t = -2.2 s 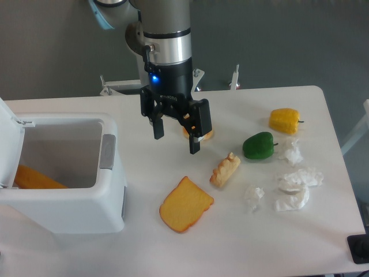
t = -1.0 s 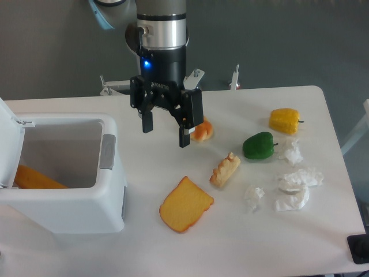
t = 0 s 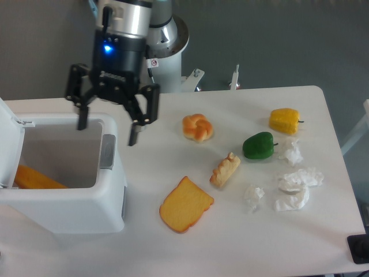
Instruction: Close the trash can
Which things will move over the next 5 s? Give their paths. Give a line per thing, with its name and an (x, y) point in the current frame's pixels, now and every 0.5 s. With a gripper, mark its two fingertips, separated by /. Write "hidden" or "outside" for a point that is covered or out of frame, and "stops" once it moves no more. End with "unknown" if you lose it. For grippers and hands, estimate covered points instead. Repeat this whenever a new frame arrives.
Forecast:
gripper: (129, 142)/(82, 128) (83, 138)/(33, 114) (60, 126)/(8, 97) (7, 118)/outside outside outside outside outside outside outside outside

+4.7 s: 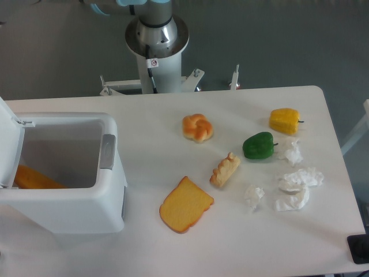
white trash can lid: (2, 140) (10, 137) (19, 136) (32, 140) (37, 143) (42, 147) (47, 150) (49, 152) stops
gripper: outside outside outside (21, 153)/outside (45, 155)/(2, 130) (51, 152)/(8, 128) (70, 159)/(30, 136) (78, 159)/(37, 137) (79, 154)/(39, 133) (83, 149)/(43, 128) (86, 149)/(46, 129)

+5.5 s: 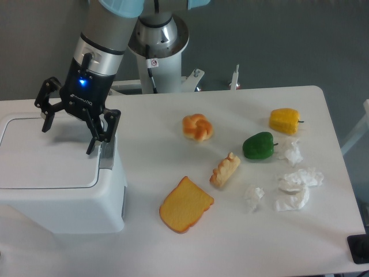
gripper: (88, 150)/(48, 130) (89, 151)/(49, 131) (92, 152)/(52, 133) (93, 152)/(53, 133) (92, 153)/(52, 134) (92, 156)/(51, 137) (92, 158)/(50, 140) (98, 157)/(54, 139) (133, 152)/(87, 137) (187, 139)/(142, 127) (228, 134)/(187, 124)

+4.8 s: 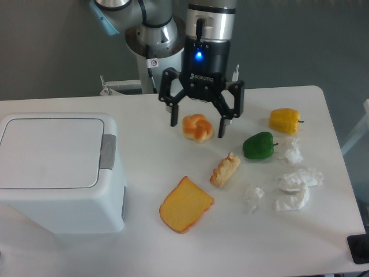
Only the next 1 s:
gripper: (219, 134)/(176, 124) (252, 128)/(216, 116) (269, 96)/(239, 81)

